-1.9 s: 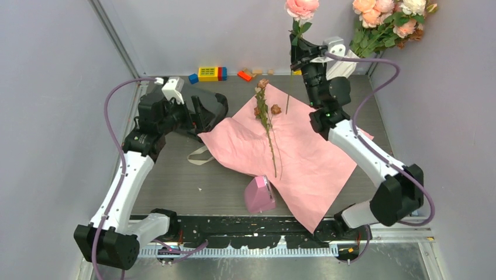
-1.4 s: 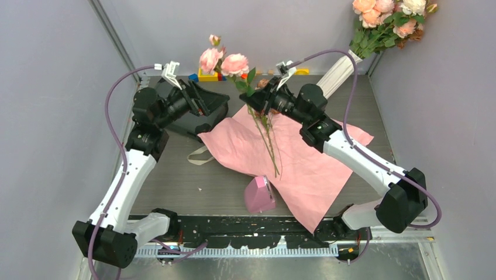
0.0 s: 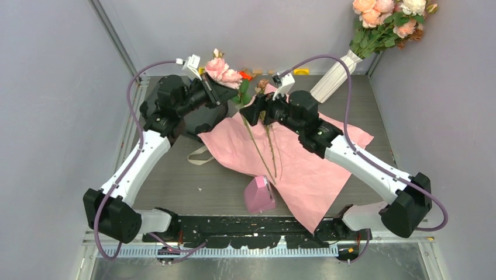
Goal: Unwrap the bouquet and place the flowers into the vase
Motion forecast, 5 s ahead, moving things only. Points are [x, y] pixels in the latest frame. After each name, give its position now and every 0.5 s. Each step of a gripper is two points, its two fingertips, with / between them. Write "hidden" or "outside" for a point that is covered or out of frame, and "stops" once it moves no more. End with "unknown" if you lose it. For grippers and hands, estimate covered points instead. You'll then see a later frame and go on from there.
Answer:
pink rose stem: [236, 102] [224, 101] [211, 99] [208, 100] stops
white ribbed vase: [334, 78] [334, 78] [334, 78] [334, 78] [334, 78] [334, 78] [323, 81] [311, 84] [301, 88] stops
bunch of peach and cream roses: [389, 22] [389, 22] [389, 22] [389, 22] [389, 21] [390, 21] [361, 20] [331, 19] [314, 28] [314, 33] [315, 35]
pink wrapping paper: [288, 152] [287, 149] [285, 147] [284, 146] stops
robot's left gripper: [235, 91]/[236, 91] [214, 78]/[214, 78] [209, 88]/[209, 88] [208, 90]/[208, 90] [207, 92]/[208, 92] [207, 93]/[208, 93] stops
robot's right gripper: [243, 109]/[260, 103] [317, 68]/[336, 76] [348, 69]/[364, 82] [349, 53]/[365, 64] [346, 55]/[362, 65] [347, 54]/[359, 61] [341, 54]/[354, 60] [310, 60]/[326, 59] [298, 68]/[314, 65] [299, 74]/[315, 70] [299, 76]/[314, 72]

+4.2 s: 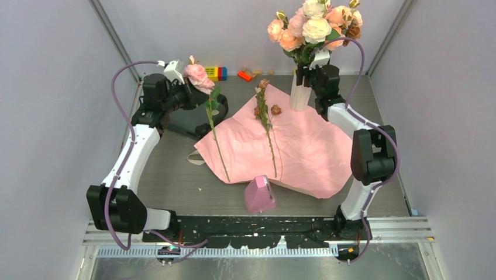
pink rose stem: [207, 106] [207, 106] [206, 101] [205, 96] [204, 91] [213, 71] [241, 45] [256, 28] [257, 20] [255, 21] [251, 23]
robot's left gripper: [207, 96]/[207, 96] [208, 96]/[208, 96] [208, 96]/[209, 96] [207, 91]/[208, 91] [205, 84]/[205, 84] [203, 65]/[204, 65] [240, 39]/[241, 39] [260, 20]/[261, 21] [258, 14]/[258, 14] [258, 12]/[259, 12] [256, 19]/[257, 19]
robot's right gripper: [299, 70]/[314, 67] [298, 75]/[314, 71] [299, 77]/[315, 74] [300, 77]/[321, 73] [301, 83]/[322, 80] [307, 84]/[330, 82] [326, 85]/[346, 89] [318, 93]/[334, 95] [305, 85]/[321, 83] [297, 84]/[313, 80] [292, 85]/[308, 80]

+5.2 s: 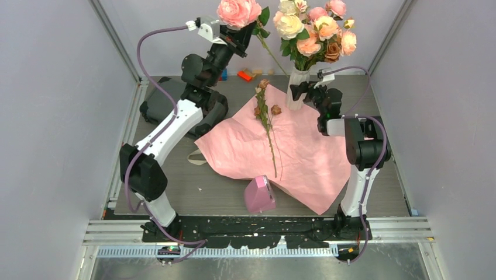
pink rose stem: [250, 24] [248, 24] [248, 24] [243, 23] [248, 25] [252, 27] [252, 27] [256, 30] [264, 34] [270, 39] [274, 43]
robot's left gripper: [253, 19]/[254, 19] [251, 18]/[252, 18] [251, 20]/[252, 21] [246, 17]/[247, 17] [251, 18]/[252, 19] [256, 21]/[257, 21] [256, 19]/[257, 19] [258, 22]/[259, 22] [267, 29]/[268, 29] [277, 38]/[278, 38] [282, 46]/[283, 46]

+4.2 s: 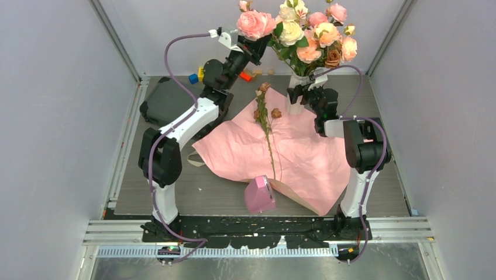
pink rose stem: [268, 36] [272, 40] [276, 45] [278, 48] [277, 49] [277, 51] [277, 52] stops
brown rose stem: [267, 124] [267, 124] [267, 124] [267, 124] [267, 124] [267, 124] [267, 124] [267, 124] [266, 124] [262, 119] [256, 108]
thin stem with small pale bud: [270, 131] [270, 131] [270, 131] [270, 131] [270, 131] [270, 131] [270, 131] [270, 131] [269, 131] [265, 130] [258, 129]
robot's left gripper: [270, 33]/[271, 33] [279, 40]/[280, 41] [283, 47]/[284, 48] [278, 52]/[291, 59] [262, 67]/[281, 77] [253, 104]/[272, 105] [258, 119]/[276, 116] [256, 126]/[274, 124] [259, 126]/[272, 127] [261, 126]/[263, 126] [257, 108]/[258, 108]

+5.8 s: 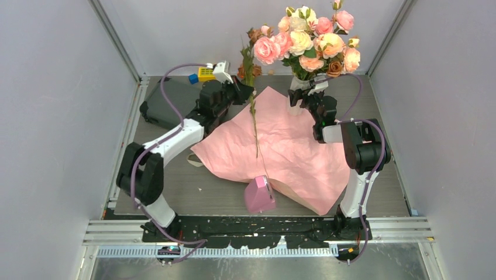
brown rose stem: [251, 82] [270, 65] [290, 48] [298, 42] [305, 37] [305, 36] [305, 35] [305, 39] [305, 44] [303, 50] [301, 57]
robot's left gripper: [252, 88]/[253, 88] [246, 73]/[247, 73] [283, 72]/[284, 73] [310, 59]/[310, 60] [300, 42]/[301, 42] [299, 43]/[300, 43] [301, 38]/[301, 38] [301, 40]/[302, 41] [301, 49]/[302, 49] [302, 57]/[302, 58] [300, 64]/[301, 64]

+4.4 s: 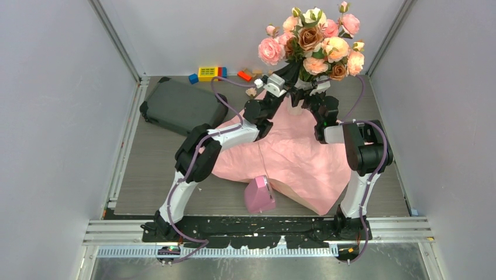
pink rose stem: [281, 55] [280, 54] [279, 54] [280, 54] [280, 54] [280, 54] [279, 54] [276, 53] [273, 53] stops
brown rose stem: [304, 49] [301, 56] [299, 61] [299, 64] [300, 70] [300, 73] [299, 73] [297, 72] [293, 72] [289, 73] [288, 76]
bunch of peach and cream roses: [324, 47] [324, 47] [324, 47] [325, 47] [325, 46] [325, 46] [325, 46] [322, 45] [318, 44] [313, 44] [316, 48]
robot's left gripper: [302, 57]/[302, 57] [300, 64]/[301, 64] [300, 67]/[300, 67] [301, 68]/[301, 68] [299, 79]/[303, 81] [288, 86]/[301, 94] [264, 96]/[282, 104] [248, 102]/[263, 105] [242, 100]/[253, 99] [247, 104]/[255, 102] [250, 109]/[257, 108]

